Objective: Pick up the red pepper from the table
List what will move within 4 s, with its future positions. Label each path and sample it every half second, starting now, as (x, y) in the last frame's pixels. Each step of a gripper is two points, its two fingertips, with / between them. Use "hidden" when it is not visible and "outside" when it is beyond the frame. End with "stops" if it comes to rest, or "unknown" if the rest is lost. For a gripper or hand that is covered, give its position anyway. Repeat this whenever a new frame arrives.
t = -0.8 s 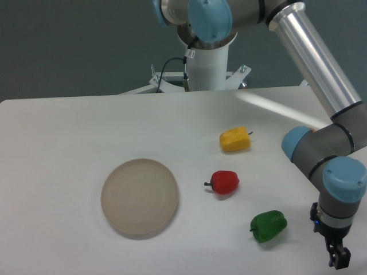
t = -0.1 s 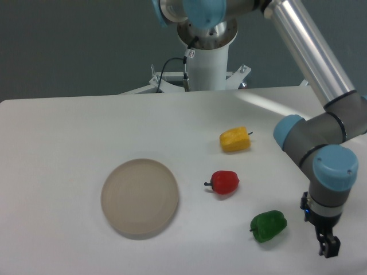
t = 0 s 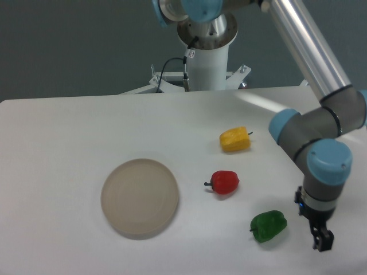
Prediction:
red pepper: (224, 182) (224, 182) (224, 182) (224, 182) (224, 182) (224, 182) (224, 182) (228, 182) (260, 181)
gripper: (322, 250)/(308, 219) (274, 207)/(264, 178) (246, 188)/(235, 161) (233, 187)/(222, 161) (233, 191)/(222, 166) (228, 193)/(218, 168) (227, 194)/(218, 172) (229, 191)/(224, 176) (257, 193)/(251, 176)

